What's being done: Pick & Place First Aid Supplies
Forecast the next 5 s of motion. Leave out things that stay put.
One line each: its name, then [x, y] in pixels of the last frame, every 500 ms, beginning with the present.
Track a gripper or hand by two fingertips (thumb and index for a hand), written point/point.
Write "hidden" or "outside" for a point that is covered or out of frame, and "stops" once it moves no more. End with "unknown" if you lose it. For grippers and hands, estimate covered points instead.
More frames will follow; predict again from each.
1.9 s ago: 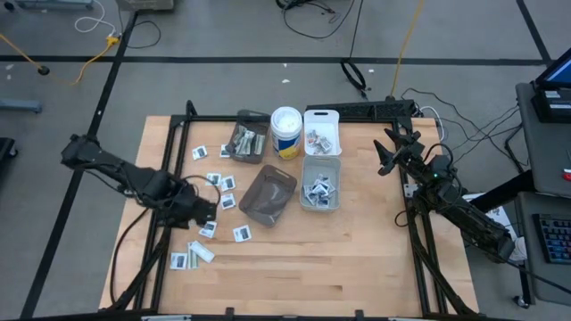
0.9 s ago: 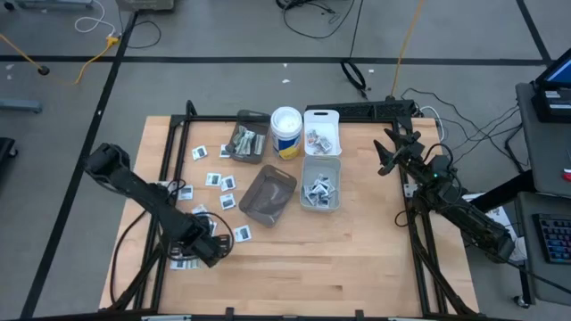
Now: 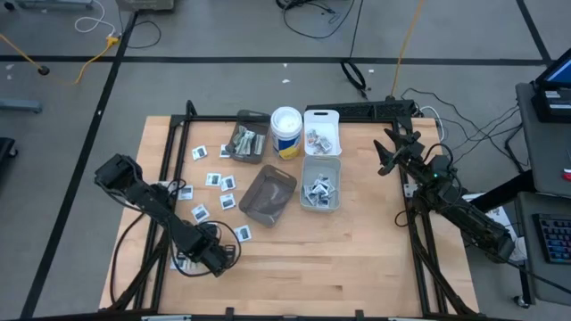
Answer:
white rectangular packet: hidden hidden hidden [186, 256] hidden hidden hidden hidden hidden [249, 132] [249, 133]
robot's left gripper: [205, 259]/[214, 259] [210, 260]/[210, 260] [198, 249]/[198, 249] [196, 250]/[196, 250] [207, 230]/[207, 230] [216, 197]/[216, 197] [227, 164]/[227, 164] [241, 138]/[241, 138] [245, 128]/[245, 128] [249, 132]/[249, 132] [248, 139]/[250, 139]

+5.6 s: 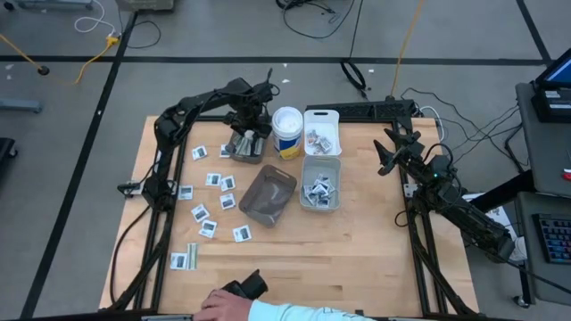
human hand: [207, 319]/[194, 317] [195, 319]/[182, 313] outside outside outside outside outside outside outside outside outside
robot's left gripper: [243, 137]/[256, 142] [239, 139]/[253, 143] [237, 138]/[251, 141] [225, 165]/[239, 168] [206, 194]/[221, 196] [187, 219]/[202, 223] [177, 236]/[193, 239] [185, 244]/[200, 248] [186, 247]/[201, 251] [190, 247]/[198, 250] [194, 248]/[194, 249]

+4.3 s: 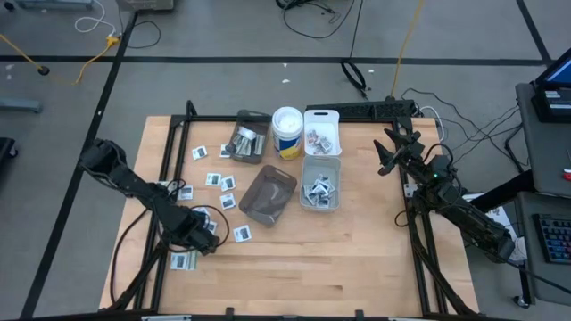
green-striped bandage packet: [192, 256] [191, 256] [191, 255] [189, 253] [186, 244] [198, 220] [218, 180] [235, 145] [242, 143] [246, 143] [248, 143]
robot's left gripper: [187, 247]/[201, 251] [193, 248]/[195, 249] [196, 250]/[197, 250] [192, 248]/[192, 248] [185, 235]/[185, 235] [201, 211]/[201, 211] [223, 168]/[223, 168] [240, 130]/[240, 130] [247, 131]/[247, 131] [250, 134]/[250, 134] [246, 133]/[256, 136]

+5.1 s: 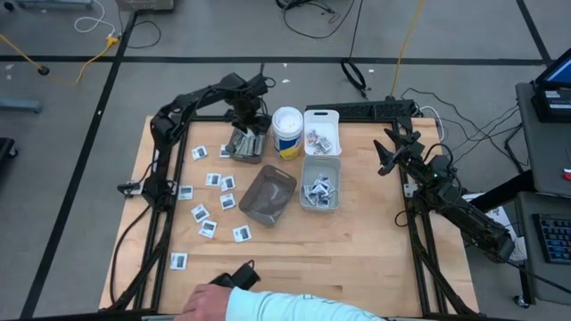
robot's left gripper: [247, 134]/[257, 137] [243, 128]/[256, 130] [230, 157]/[243, 161] [216, 194]/[227, 201] [211, 216]/[219, 228] [224, 220]/[230, 233] [234, 222]/[240, 236] [237, 230]/[242, 244] [242, 237]/[246, 249] [243, 244]/[243, 245] [242, 242]/[242, 243]

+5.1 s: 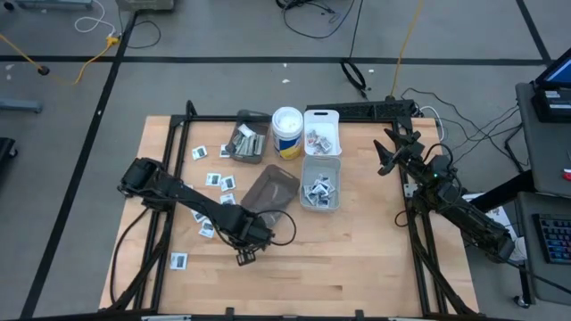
robot's left gripper: [242, 242]/[242, 242] [235, 237]/[236, 245] [235, 231]/[238, 247] [241, 236]/[240, 249] [236, 241]/[236, 241] [221, 235]/[221, 235] [239, 211]/[239, 212] [264, 189]/[264, 189] [274, 197]/[274, 197] [273, 191]/[273, 197] [270, 176]/[277, 190]

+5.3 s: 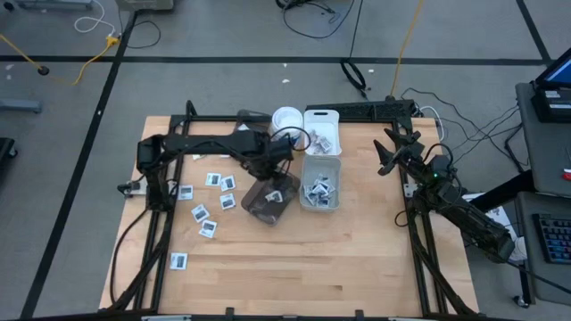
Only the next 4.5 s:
robot's left gripper: [267, 179]/[280, 187] [237, 205]/[249, 215] [202, 233]/[208, 248] [177, 242]/[181, 258] [179, 245]/[183, 261] [183, 252]/[187, 268] [185, 254]/[186, 257] [185, 256]/[185, 256] [184, 250]/[183, 257] [181, 248]/[181, 262]

